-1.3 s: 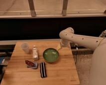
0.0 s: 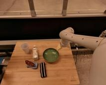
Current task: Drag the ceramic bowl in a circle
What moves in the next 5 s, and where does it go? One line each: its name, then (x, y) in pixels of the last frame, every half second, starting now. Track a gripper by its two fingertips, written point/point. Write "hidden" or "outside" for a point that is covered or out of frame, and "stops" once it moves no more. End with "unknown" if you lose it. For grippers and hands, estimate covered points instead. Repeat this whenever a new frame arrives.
green ceramic bowl: (51, 55) (51, 55) (51, 55) (51, 55) (51, 55) (51, 55) (51, 56) (53, 55) (53, 52) (50, 53) (49, 58)
black and white striped cloth: (43, 70) (43, 70) (43, 70) (43, 70) (43, 70) (43, 70) (43, 70) (43, 70) (43, 70) (43, 71) (43, 72)
robot's right gripper: (57, 50)/(67, 48) (57, 51)/(67, 48) (56, 52)/(66, 49) (56, 52)/(65, 49) (53, 53)/(62, 51) (53, 55)/(59, 53) (56, 55)/(57, 54) (60, 52)/(60, 52) (61, 49)/(61, 49) (55, 49)/(55, 49) (54, 55)/(54, 55)

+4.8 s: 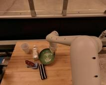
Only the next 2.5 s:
green ceramic bowl: (47, 57) (52, 60) (52, 55) (52, 55) (50, 60) (50, 63)
black and white striped cloth: (43, 72) (42, 73) (42, 73) (42, 73) (42, 73) (41, 74)
robot's right gripper: (53, 53)/(53, 53) (58, 57)/(58, 56) (60, 51)/(61, 51) (55, 49)/(56, 49) (52, 55)/(53, 54) (57, 58)/(57, 58)

